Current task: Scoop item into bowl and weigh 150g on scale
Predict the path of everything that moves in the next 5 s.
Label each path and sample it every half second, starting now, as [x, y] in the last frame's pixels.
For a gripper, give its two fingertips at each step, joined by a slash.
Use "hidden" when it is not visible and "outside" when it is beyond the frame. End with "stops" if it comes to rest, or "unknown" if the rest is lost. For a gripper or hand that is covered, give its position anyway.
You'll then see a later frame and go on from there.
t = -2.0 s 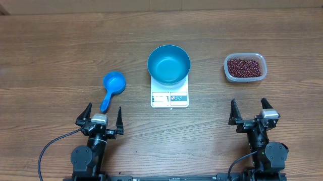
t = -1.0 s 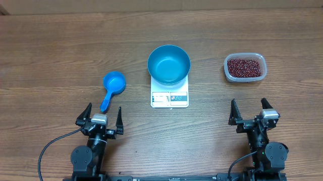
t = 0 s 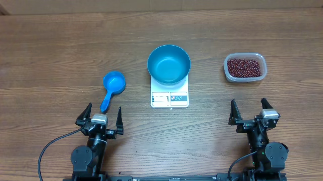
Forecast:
robot's left gripper: [92, 104]/[119, 108] [92, 104]/[120, 108] [91, 104]/[119, 108] [86, 104]/[116, 108] [84, 88]/[113, 93] [90, 79]/[117, 83] [89, 72]/[116, 76] [90, 69]/[116, 72] stops

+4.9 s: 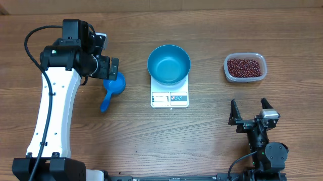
blue measuring scoop: [113, 87] [113, 87] [113, 87] [113, 87] [113, 87] [113, 87] [113, 87] [114, 87] [115, 87] [114, 86] [109, 74]
robot's left gripper: [90, 67]/[116, 71] [90, 64]/[116, 67] [91, 64]/[117, 68] [94, 67]/[119, 70] [93, 73]/[117, 76] [93, 75]/[116, 77] [97, 81]/[119, 83] [103, 82]/[114, 83] [108, 83]/[108, 83] [107, 87]/[107, 87] [101, 70]/[101, 70]

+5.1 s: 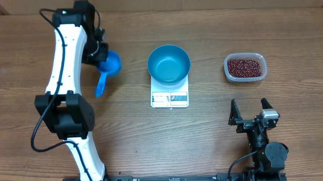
blue measuring scoop: [107, 68] [119, 52] [124, 47] [135, 46] [152, 49] [166, 53] [166, 52] stops
robot's left gripper: [100, 64]/[100, 64] [114, 47]/[114, 47] [117, 48]/[117, 48] [115, 48]/[116, 48] [143, 57]/[144, 57] [154, 61]/[154, 61] stops
robot's right gripper: [234, 101]/[262, 99] [234, 101]/[262, 99] [234, 101]/[262, 99] [234, 101]/[262, 99] [234, 101]/[262, 99] [234, 101]/[262, 99] [234, 101]/[262, 99] [228, 102]/[256, 94] [239, 94]/[263, 91] [215, 71]/[232, 63] [209, 60]/[212, 62]

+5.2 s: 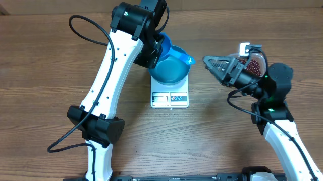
blue measuring scoop: [165, 49] [174, 52] [184, 56] [186, 56] [186, 56] [186, 55] [186, 54] [186, 55] stops
robot's left gripper: [155, 60]/[155, 60] [166, 64]/[167, 64] [173, 68]/[174, 67] [174, 68]/[174, 68] [174, 68]/[175, 67] [175, 67]/[175, 66] [175, 67]/[175, 66] [174, 68]/[174, 68] [174, 69]/[175, 67] [168, 80]/[180, 55] [143, 66]/[164, 43]
robot's right gripper: [204, 59]/[206, 63] [194, 56]/[198, 63] [197, 58]/[198, 61] [198, 59]/[198, 59] [197, 58]/[198, 61] [197, 59]/[198, 60] stops

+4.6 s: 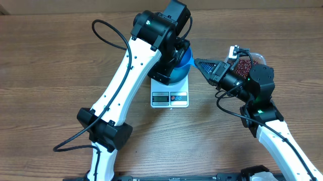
robot's left gripper: [167, 80]/[180, 55] [130, 61]/[155, 41] [106, 47]/[139, 43] stops

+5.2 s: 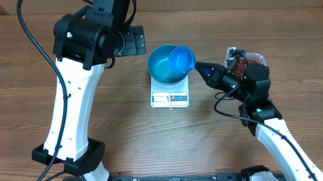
blue measuring scoop: [187, 61] [187, 61] [187, 64] [190, 66] [196, 66] [201, 63] [218, 59] [243, 56] [249, 57] stops
robot's left gripper: [105, 47]/[138, 43] [105, 47]/[138, 43] [105, 47]/[138, 43] [105, 47]/[138, 43] [105, 47]/[138, 43] [105, 47]/[138, 43] [105, 47]/[138, 43] [105, 47]/[138, 43] [105, 47]/[138, 42] [107, 42]/[140, 38] [126, 46]/[151, 44]
robot's right gripper: [197, 65]/[197, 65] [198, 64]/[198, 64] [197, 67]/[197, 67] [200, 69]/[200, 69] [203, 70]/[203, 70] [208, 62]/[208, 62] [223, 62]/[223, 62] [242, 62]/[242, 62] [246, 62]/[246, 62] stops

